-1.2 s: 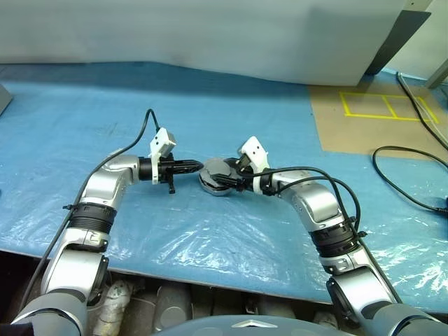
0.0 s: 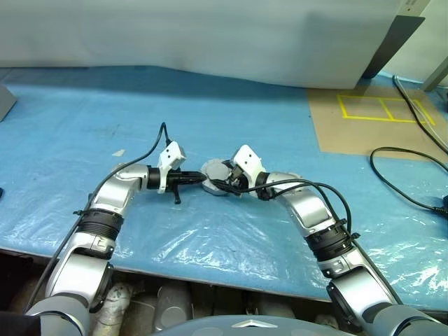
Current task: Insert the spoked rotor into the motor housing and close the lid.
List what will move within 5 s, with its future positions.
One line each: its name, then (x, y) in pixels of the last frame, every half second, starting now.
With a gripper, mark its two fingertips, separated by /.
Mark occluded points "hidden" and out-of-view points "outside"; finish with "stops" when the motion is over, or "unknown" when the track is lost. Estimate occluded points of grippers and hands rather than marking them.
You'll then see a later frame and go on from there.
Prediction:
round silver motor lid: (218, 174) (219, 174) (221, 174) (221, 173) (220, 172) (219, 170) (219, 155) (222, 134) (217, 130) (215, 132) (216, 134)
round silver motor housing: (218, 178) (219, 178) (221, 178) (221, 177) (220, 175) (219, 173) (219, 157) (222, 137) (217, 132) (215, 134) (216, 136)
left gripper: (206, 177)/(204, 178) (209, 176)/(207, 177) (210, 175)/(208, 177) (210, 173)/(208, 175) (209, 170)/(207, 172) (207, 167)/(205, 169) (197, 134)/(194, 138) (190, 128)/(186, 133) (212, 136)/(207, 141) (221, 129)/(215, 136) (221, 127)/(216, 135)
right gripper: (210, 181)/(223, 162) (220, 179)/(234, 166) (233, 175)/(248, 170) (236, 182)/(239, 184) (232, 180)/(235, 184) (228, 178)/(230, 183) (229, 164)/(232, 170) (233, 144)/(236, 151) (229, 141)/(232, 148) stops

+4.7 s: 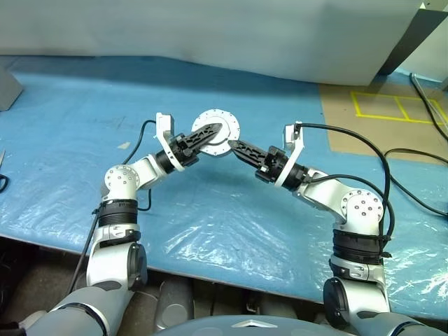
round silver motor lid: (216, 132) (216, 136) (182, 117) (156, 132) (141, 139) (137, 140) stops
round silver motor housing: (216, 134) (216, 137) (182, 119) (157, 136) (143, 143) (138, 144) stops
left gripper: (222, 125)/(216, 133) (221, 129)/(216, 136) (187, 109)/(183, 117) (161, 126)/(158, 132) (134, 133)/(132, 140) (127, 141)/(124, 144) (179, 154)/(171, 146) (232, 167)/(218, 148) (230, 153)/(216, 139) (228, 155)/(214, 138) (225, 156)/(209, 139)
right gripper: (228, 141)/(231, 149) (230, 138)/(232, 146) (227, 137)/(231, 145) (225, 136)/(229, 144) (224, 138)/(228, 145) (231, 141)/(234, 148) (250, 145)/(254, 152) (270, 149)/(273, 156) stops

